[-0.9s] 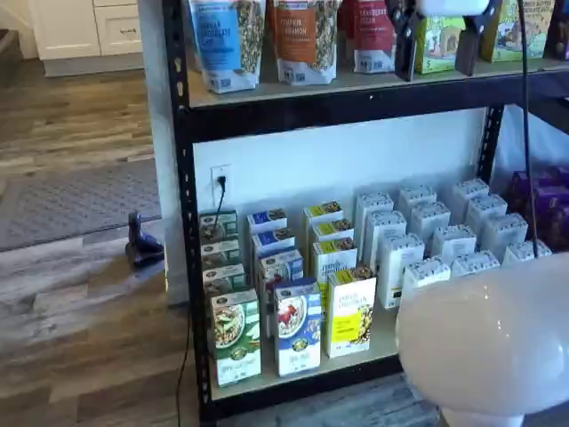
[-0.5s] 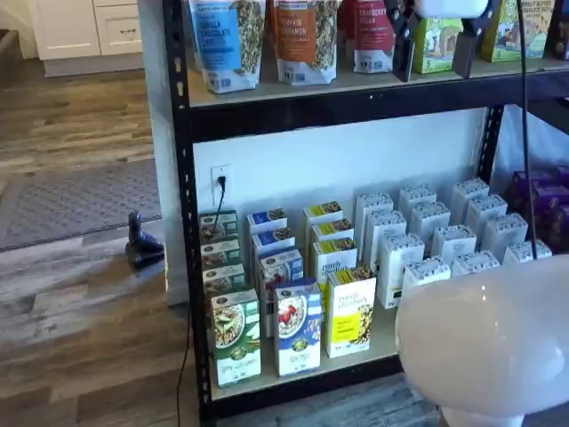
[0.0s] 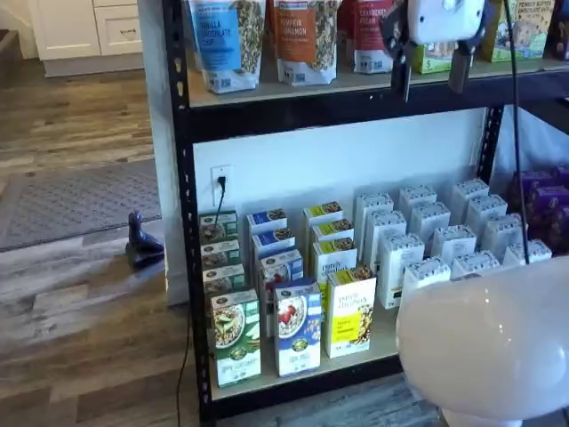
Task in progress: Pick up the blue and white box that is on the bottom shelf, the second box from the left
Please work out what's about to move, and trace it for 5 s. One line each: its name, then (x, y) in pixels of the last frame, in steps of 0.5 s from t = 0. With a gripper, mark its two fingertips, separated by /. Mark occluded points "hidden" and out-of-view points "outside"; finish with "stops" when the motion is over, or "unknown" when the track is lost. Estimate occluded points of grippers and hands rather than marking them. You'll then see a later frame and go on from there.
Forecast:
robot gripper: (404, 101)/(458, 93) (384, 136)/(439, 129) (368, 172)/(421, 165) (354, 210)/(403, 202) (347, 238)/(394, 227) (341, 255)/(388, 244) (335, 264)/(380, 255) (327, 280)/(369, 270) (322, 294)/(362, 285) (316, 298)/(356, 289) (311, 300)/(350, 290)

